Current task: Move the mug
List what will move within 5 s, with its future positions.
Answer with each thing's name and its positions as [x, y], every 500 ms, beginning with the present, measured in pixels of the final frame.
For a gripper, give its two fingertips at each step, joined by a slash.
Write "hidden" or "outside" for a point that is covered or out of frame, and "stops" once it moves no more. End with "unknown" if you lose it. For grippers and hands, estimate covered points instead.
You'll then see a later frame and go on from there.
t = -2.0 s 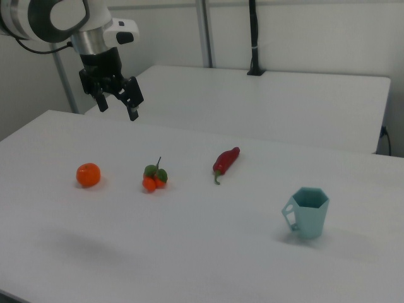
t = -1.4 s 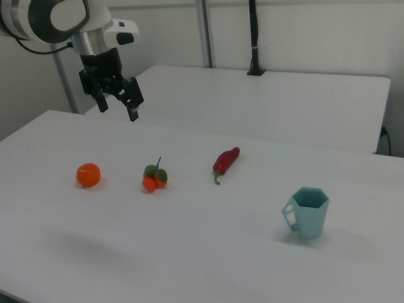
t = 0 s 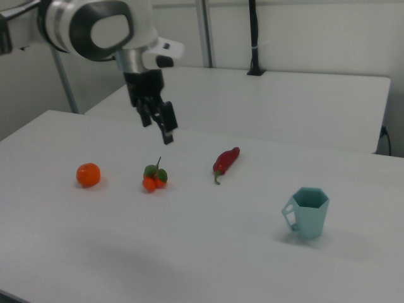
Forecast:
teal hexagonal mug: [307, 212] [307, 212] [307, 212] [307, 212] [307, 212] [307, 212] [307, 212] [307, 212] [311, 207] [310, 195] [284, 144]
gripper: [169, 142]/[149, 127] [232, 167]/[218, 145] [259, 185]/[248, 161] [278, 209]/[267, 184] [288, 220]/[277, 195] [294, 228]/[284, 205] [292, 231]/[286, 218] [292, 230]/[287, 218] [293, 226]/[290, 220] [296, 213]/[293, 207] [279, 162]/[275, 157]

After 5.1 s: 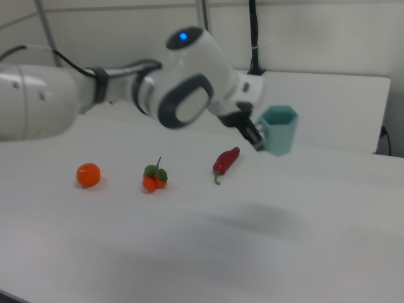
teal hexagonal mug: [276, 130] [207, 137] [164, 151] [155, 173] [145, 196] [140, 206] stops
gripper: [261, 149]/[257, 144] [187, 138]/[182, 135] [141, 174]/[134, 171] [137, 202]/[130, 201] [136, 219]/[129, 217] [136, 221]/[127, 219] [139, 225]/[114, 220] [127, 196]/[97, 189] [107, 154]/[80, 143] [106, 132]/[81, 120] [126, 120]/[99, 111]

